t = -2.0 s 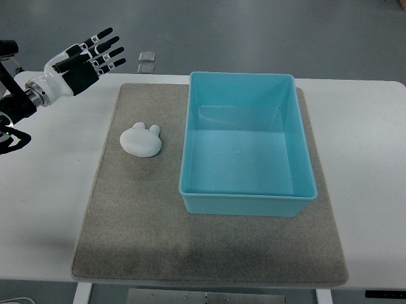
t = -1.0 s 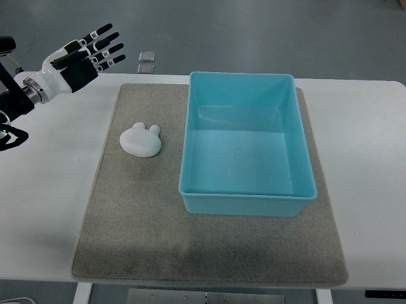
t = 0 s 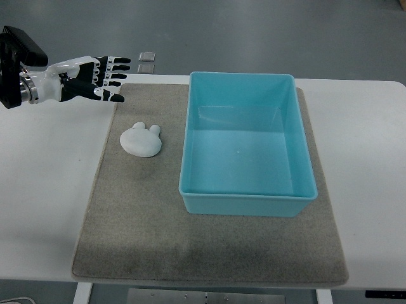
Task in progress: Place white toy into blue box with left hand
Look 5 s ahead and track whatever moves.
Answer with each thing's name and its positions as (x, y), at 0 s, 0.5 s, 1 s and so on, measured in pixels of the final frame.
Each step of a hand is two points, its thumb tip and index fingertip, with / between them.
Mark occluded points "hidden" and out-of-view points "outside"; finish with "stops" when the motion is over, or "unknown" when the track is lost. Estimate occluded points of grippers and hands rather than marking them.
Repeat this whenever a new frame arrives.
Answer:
white bunny toy: (141, 141) (141, 141) (141, 141) (141, 141) (141, 141) (140, 141) (139, 142) (137, 127) (134, 95) (138, 59) (173, 56)
left robot hand: (124, 99)/(130, 61) (122, 132)/(141, 85) (120, 137)/(146, 93) (128, 147)/(156, 108) (135, 157)/(162, 121) (138, 154)/(157, 125) (141, 150)/(152, 129) (140, 135)/(149, 115) (138, 102)/(146, 82) (142, 68)/(150, 45) (176, 66)/(186, 42)

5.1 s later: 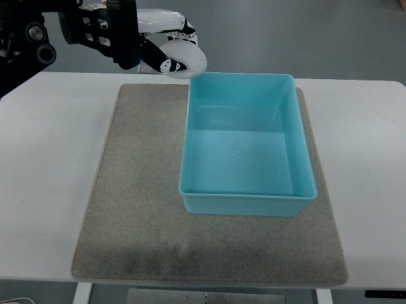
white bunny toy: (183, 58) (222, 92) (236, 113) (229, 154) (220, 144) (214, 137) stops
left robot hand: (186, 68)/(197, 44) (224, 101)/(237, 78) (237, 124)/(251, 102) (232, 128)/(267, 89) (209, 80)/(225, 32) (179, 43)/(180, 0) (137, 22)/(128, 0) (116, 29)/(109, 8) (109, 41)/(108, 21) (109, 42)/(108, 22) (111, 47)/(110, 29)

